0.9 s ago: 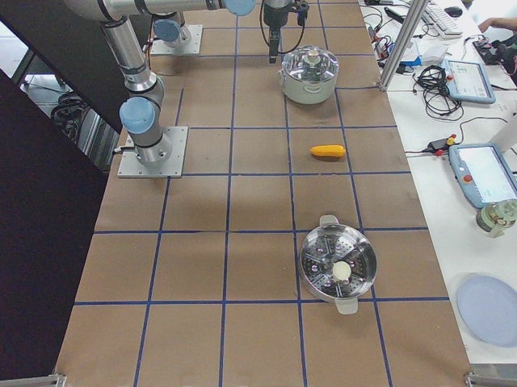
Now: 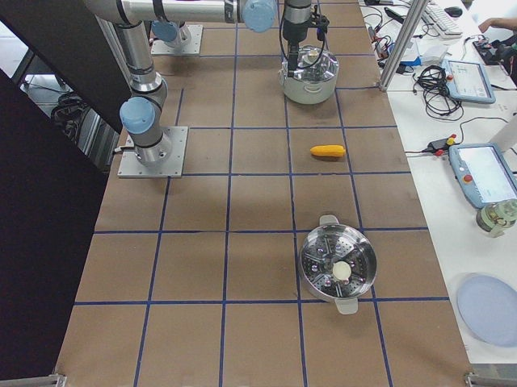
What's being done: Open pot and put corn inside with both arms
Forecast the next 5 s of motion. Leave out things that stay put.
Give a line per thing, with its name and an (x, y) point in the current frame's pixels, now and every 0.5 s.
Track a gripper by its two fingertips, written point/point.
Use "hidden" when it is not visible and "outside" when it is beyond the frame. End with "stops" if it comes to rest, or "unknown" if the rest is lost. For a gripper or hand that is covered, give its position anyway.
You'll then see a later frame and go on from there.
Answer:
yellow corn cob: (328, 151) (328, 151) (328, 151) (328, 151) (328, 137) (323, 111) (318, 87) (313, 70) (313, 73) stops
glass pot lid: (310, 62) (310, 62) (310, 62) (310, 62) (310, 62) hidden hidden hidden hidden hidden (303, 40)
right gripper: (291, 77)/(292, 71) (321, 126)/(323, 119) (328, 142)/(330, 135) (331, 151)/(332, 144) (331, 142)/(332, 136) (327, 116)/(328, 110) (321, 91)/(322, 85) (317, 72)/(317, 67) (317, 69)/(317, 63) (317, 66)/(317, 59) (310, 64)/(310, 57)
left gripper: outside (315, 31)/(311, 23) (316, 41)/(312, 33) (318, 53)/(313, 46) (318, 58)/(314, 53) (314, 52)/(311, 47) (309, 41)/(306, 37) (305, 34)/(302, 30) stops

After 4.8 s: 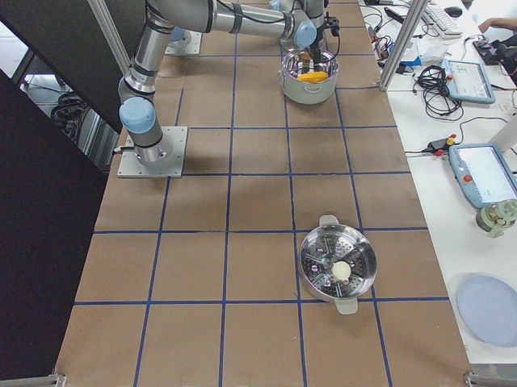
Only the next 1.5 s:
right gripper: (317, 64)/(317, 57) (299, 64)/(300, 58) (282, 65)/(283, 59) (277, 62)/(278, 56)
left gripper: (305, 36)/(301, 32) (305, 36)/(301, 31) (305, 36)/(301, 30) (305, 25)/(301, 19)

